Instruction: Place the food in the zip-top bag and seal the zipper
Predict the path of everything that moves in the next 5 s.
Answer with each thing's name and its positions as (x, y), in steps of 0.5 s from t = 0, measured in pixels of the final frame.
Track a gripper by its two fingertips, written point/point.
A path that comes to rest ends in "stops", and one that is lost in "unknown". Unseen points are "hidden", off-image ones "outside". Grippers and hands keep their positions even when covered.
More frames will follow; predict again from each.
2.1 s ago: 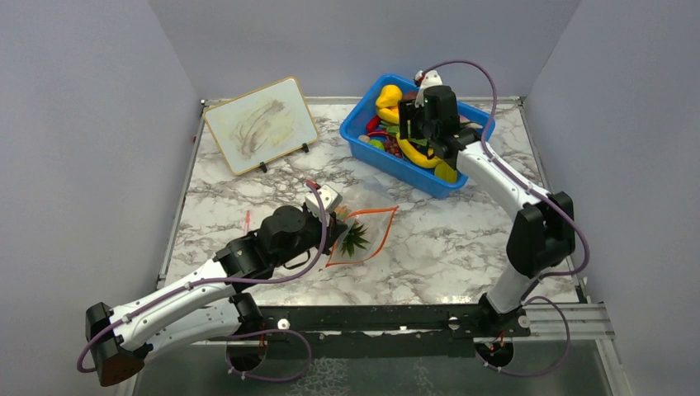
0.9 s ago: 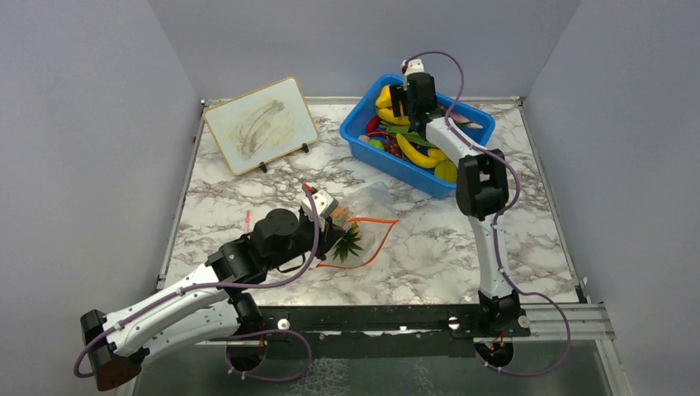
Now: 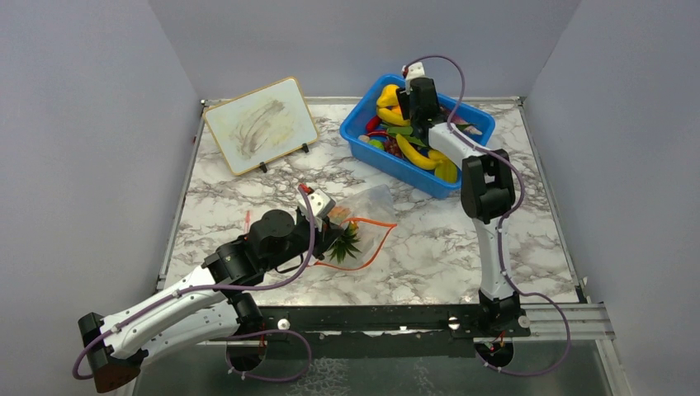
dark red round fruit: hidden hidden (419, 129) (411, 177) (400, 203) (383, 216) (378, 212) (372, 211) (371, 218) (375, 228) (377, 233)
robot's left gripper: (343, 228)/(343, 229) (339, 225)/(339, 225) (345, 226)/(345, 226) (354, 217)/(354, 217) (357, 215)/(357, 215) (358, 214)/(358, 214) stops
robot's right gripper: (410, 105)/(428, 101) (410, 104)/(430, 100) (412, 135)/(431, 131) (406, 183)/(416, 174) (395, 215)/(400, 206) (379, 222)/(389, 216) (374, 214)/(386, 210) (367, 200)/(383, 201) (368, 196)/(381, 197) (378, 211)/(387, 209) (375, 241)/(380, 238)

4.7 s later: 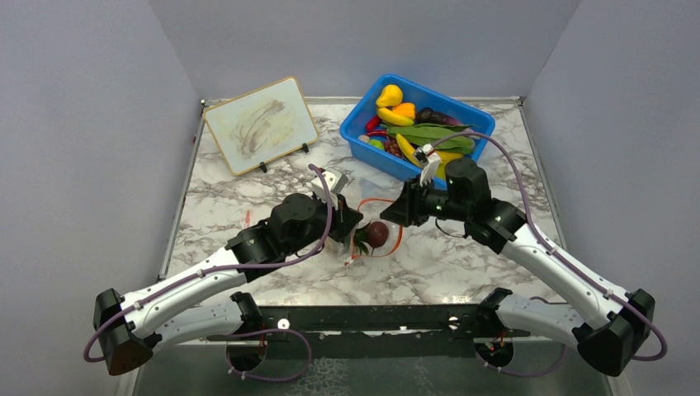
clear zip-top bag with orange zipper: (363, 219) (364, 217) (364, 217) (362, 218) (361, 222) (363, 226) (363, 229) stops
dark red round fruit: (376, 234) (377, 231) (376, 228) (375, 230) (375, 236) (373, 242) (372, 246) stops
robot's left gripper: (362, 214)/(362, 214) (363, 213)/(363, 213) (362, 212)/(362, 212) (358, 210)/(358, 211) (351, 210)/(351, 210) (350, 215)/(351, 215) (350, 218)/(350, 218) stops
robot's right gripper: (381, 215)/(386, 212) (374, 244)/(379, 240) (371, 214)/(377, 211) (359, 204)/(367, 199) (366, 184)/(381, 176) (389, 141)/(409, 135) (420, 112)/(439, 107) (425, 113)/(445, 106) (429, 120)/(446, 114) (432, 118)/(445, 113) (439, 105)/(452, 102)

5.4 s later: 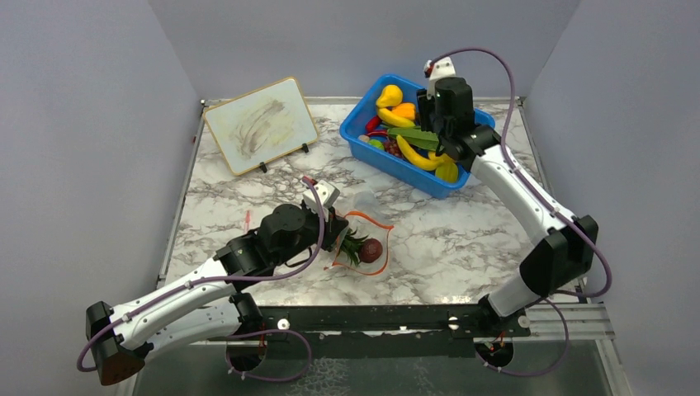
dark red round fruit: (370, 251) (371, 247) (373, 242) (374, 242) (378, 241) (383, 240) (383, 235) (383, 231) (380, 237) (377, 250) (375, 260)
purple eggplant: hidden hidden (405, 205) (396, 214) (379, 220) (364, 219) (362, 219) (360, 220) (358, 218) (357, 219) (360, 224)
robot's left gripper: (347, 220)/(347, 220) (353, 213)/(353, 213) (356, 208)/(357, 208) (357, 209)/(357, 209) (357, 209)/(358, 209) (356, 208)/(356, 208) (355, 208)/(355, 208) (353, 208)/(353, 208) (347, 207)/(347, 207) (347, 213)/(347, 213) (346, 222)/(347, 222)
robot's right gripper: (427, 111)/(441, 108) (428, 134)/(440, 126) (420, 196)/(424, 179) (408, 228)/(406, 212) (386, 220)/(386, 206) (361, 220)/(365, 205) (353, 221)/(359, 203) (351, 220)/(361, 197) (360, 206)/(372, 186) (371, 161)/(389, 148) (394, 134)/(411, 129)

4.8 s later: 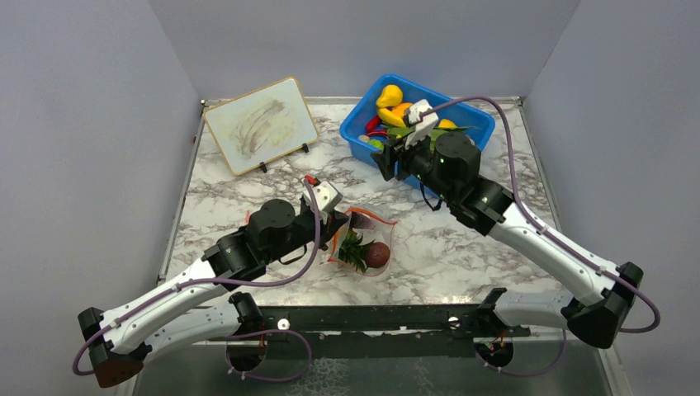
clear zip-top bag with orange zipper: (362, 238) (361, 247) (359, 247) (359, 247) (359, 247) (355, 247) (355, 246) (356, 244) (360, 240) (361, 226) (363, 216)
small toy pineapple: (350, 247) (350, 253) (350, 253) (350, 253) (350, 253) (349, 252) (348, 250) (348, 249) (350, 246) (350, 235) (352, 225)
dark red round fruit: (376, 255) (373, 265) (371, 265) (371, 265) (371, 265) (369, 264) (369, 263) (370, 261) (375, 258) (380, 241) (380, 230)
purple eggplant: (360, 221) (361, 226) (359, 226) (359, 226) (359, 226) (355, 225) (354, 224) (355, 223) (360, 221) (360, 211) (362, 198)
yellow banana: (395, 117) (395, 117) (395, 117) (393, 118) (392, 118) (392, 116) (394, 110) (398, 109) (401, 129) (407, 161) (411, 190)
robot's left gripper: (348, 216)/(348, 216) (346, 222)/(347, 222) (345, 221)/(345, 221) (345, 221)/(345, 222) (345, 220)/(345, 221) (340, 219)/(340, 220) (338, 217)/(338, 217) (337, 215)/(337, 216) (344, 216)/(344, 216) (348, 201)/(349, 201) (355, 188)/(355, 188)
robot's right gripper: (373, 151)/(391, 141) (396, 133)/(412, 128) (397, 115)/(411, 107) (392, 127)/(404, 119) (391, 127)/(398, 122) (390, 127)/(397, 122) (393, 126)/(401, 121) (399, 112)/(407, 107) (401, 137)/(409, 133) (410, 166)/(416, 162) (416, 199)/(421, 195)

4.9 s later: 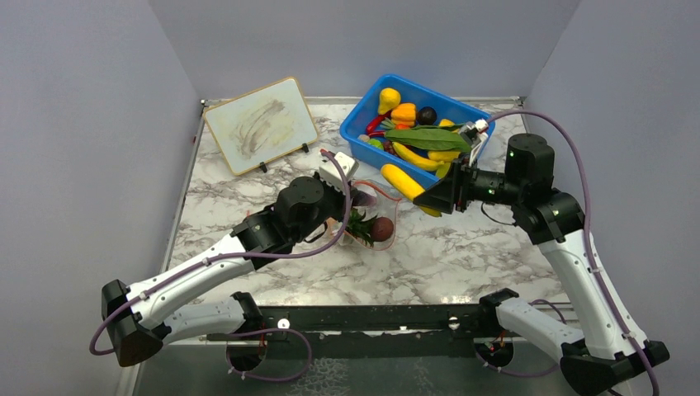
clear zip-top bag with orange zipper: (363, 216) (363, 215) (360, 206) (358, 207) (360, 215) (361, 215) (356, 218) (359, 220) (358, 224) (352, 238) (351, 246)
small toy pineapple: (352, 225) (353, 221) (349, 215) (346, 219) (350, 228) (348, 228) (341, 232) (350, 233) (350, 233) (343, 241) (343, 246)
dark red round fruit: (382, 229) (372, 234) (375, 223) (378, 220) (380, 230) (383, 223) (380, 226) (384, 233) (373, 241) (358, 260) (356, 268)
purple eggplant: (361, 198) (365, 196) (361, 193) (357, 195) (356, 204) (357, 204) (354, 206) (359, 208) (356, 209) (357, 217) (359, 222)
yellow banana: (410, 189) (412, 197) (399, 213) (395, 212) (383, 210) (382, 204) (361, 208) (364, 201) (369, 209) (372, 223) (374, 230)
robot's left gripper: (355, 188)/(356, 188) (358, 184)/(359, 184) (350, 177)/(350, 177) (352, 179)/(353, 179) (356, 192)/(356, 192) (357, 191)/(357, 192) (357, 193)/(357, 193) (354, 193)/(354, 193) (345, 193)/(345, 193) (337, 204)/(337, 204) (338, 215)/(338, 215)
robot's right gripper: (416, 198)/(421, 195) (418, 209)/(421, 205) (408, 223)/(410, 219) (399, 220)/(404, 218) (388, 210)/(394, 208) (381, 209)/(389, 207) (372, 204)/(385, 204) (375, 203)/(387, 201) (384, 179)/(397, 174) (381, 152)/(396, 146) (389, 125)/(409, 121)

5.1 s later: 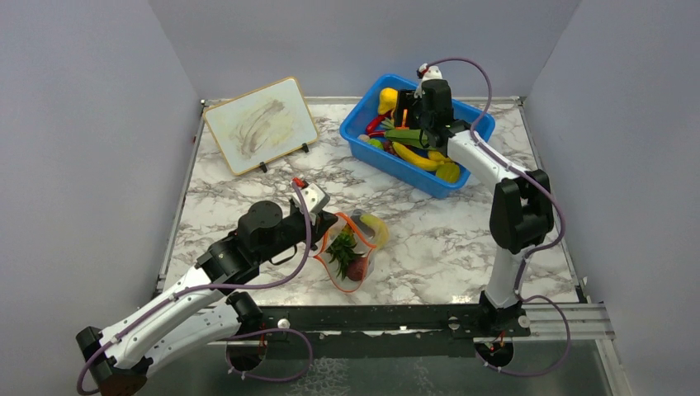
clear zip-top bag with orange zipper: (351, 248) (350, 248) (348, 248) (348, 248) (347, 247) (347, 246) (350, 244) (352, 228) (350, 222) (347, 217) (338, 218)
small toy pineapple: (343, 247) (342, 247) (340, 248) (340, 248) (339, 247) (339, 247) (340, 245) (342, 233) (339, 230) (334, 228) (325, 228)
dark red round fruit: (357, 269) (354, 269) (350, 270) (350, 270) (349, 269) (349, 268) (351, 267) (361, 251) (361, 244) (361, 237) (358, 237)
purple eggplant: (360, 223) (359, 223) (358, 223) (358, 223) (357, 222) (357, 221) (359, 222) (351, 208) (348, 205) (343, 201) (336, 201)
yellow banana: (374, 231) (374, 231) (373, 232) (373, 232) (373, 231) (373, 231) (374, 230) (370, 215) (365, 208) (358, 200) (345, 198)
yellow pear: (389, 100) (389, 100) (388, 100) (388, 99) (387, 99) (389, 93) (399, 101) (406, 125) (389, 153) (367, 188) (351, 209)
robot's left gripper: (337, 216)/(337, 216) (336, 216)/(336, 217) (334, 215)/(335, 215) (334, 216)/(334, 216) (333, 214)/(333, 214) (333, 212)/(333, 212) (335, 210)/(335, 210) (341, 195)/(341, 195) (336, 188)/(336, 188) stops
robot's right gripper: (394, 115)/(416, 114) (383, 98)/(406, 100) (379, 101)/(400, 103) (382, 100)/(397, 102) (382, 101)/(396, 102) (386, 92)/(400, 92) (396, 100)/(410, 98) (404, 130)/(418, 124) (374, 182)/(384, 168) (369, 201)/(377, 185) (353, 218)/(362, 201)

